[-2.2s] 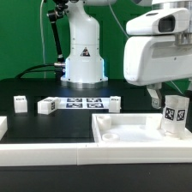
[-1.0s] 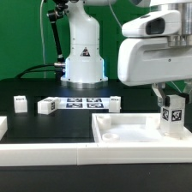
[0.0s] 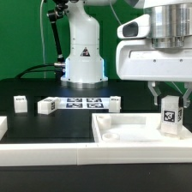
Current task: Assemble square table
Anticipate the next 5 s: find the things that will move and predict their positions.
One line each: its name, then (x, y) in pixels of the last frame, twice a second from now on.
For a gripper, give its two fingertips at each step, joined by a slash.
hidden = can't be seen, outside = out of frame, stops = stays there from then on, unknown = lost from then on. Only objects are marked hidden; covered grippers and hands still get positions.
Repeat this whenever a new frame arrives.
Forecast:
gripper: (164, 105)/(181, 106) (166, 104)/(180, 107) (165, 104)/(180, 107) (160, 103)/(190, 108) (157, 105)/outside (158, 107)/outside (160, 108)/outside (162, 108)/(186, 103) (168, 107)/(181, 104) (166, 107)/(182, 105) (164, 106)/(181, 107)

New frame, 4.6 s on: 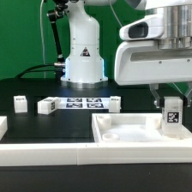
gripper: (165, 107)/(181, 106) (165, 106)/(181, 107) (169, 105)/(181, 108) (174, 105)/(181, 108) (174, 105)/(182, 108) (166, 105)/outside (160, 106)/outside (158, 108)/outside (158, 109)/(190, 104) (167, 107)/(182, 105) (165, 107)/(182, 106)

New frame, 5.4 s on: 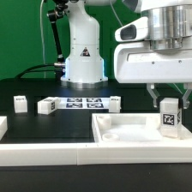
gripper: (164, 107)/(180, 107) (166, 106)/(180, 108) (171, 105)/(180, 108) (171, 105)/(182, 109) (164, 106)/outside (160, 107)/outside (158, 109)/outside (158, 110)/(190, 106) (165, 109)/(184, 107) (165, 109)/(181, 108) (165, 108)/(181, 109)

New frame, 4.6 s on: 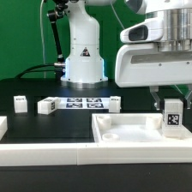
gripper: (165, 109)/(182, 108) (165, 108)/(181, 109) (169, 107)/(182, 109) (173, 107)/(182, 110) (172, 106)/(185, 111) (165, 106)/(190, 111) (159, 108)/outside (155, 109)/(190, 107) (161, 109)/(186, 107) (165, 109)/(181, 108) (165, 108)/(181, 109)

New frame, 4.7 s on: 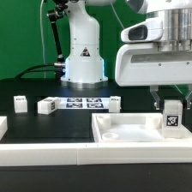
gripper: (165, 108)/(181, 108) (165, 108)/(181, 109) (170, 107)/(181, 109) (174, 107)/(180, 109) (176, 106)/(181, 110) (169, 105)/(190, 110) (163, 107)/outside (158, 108)/outside (159, 109)/outside (164, 109)/(185, 106) (166, 108)/(182, 107)

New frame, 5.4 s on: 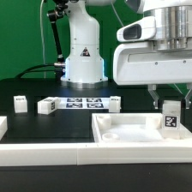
white tagged table leg: (171, 120) (172, 120) (172, 120) (172, 120) (172, 121) (172, 121) (172, 121) (172, 121) (173, 121) (174, 121) (166, 120)
white square tabletop: (143, 131) (143, 131) (143, 131) (143, 131) (143, 131) (143, 131) (143, 131) (143, 131) (143, 131) (143, 131) (137, 130)
gripper: (164, 108)/(181, 107) (166, 106)/(180, 108) (168, 106)/(179, 108) (169, 105)/(179, 109) (164, 105)/(189, 110) (159, 106)/outside (159, 107)/outside (160, 108)/outside (165, 108)/(186, 106) (167, 108)/(183, 107) (162, 107)/(178, 108)

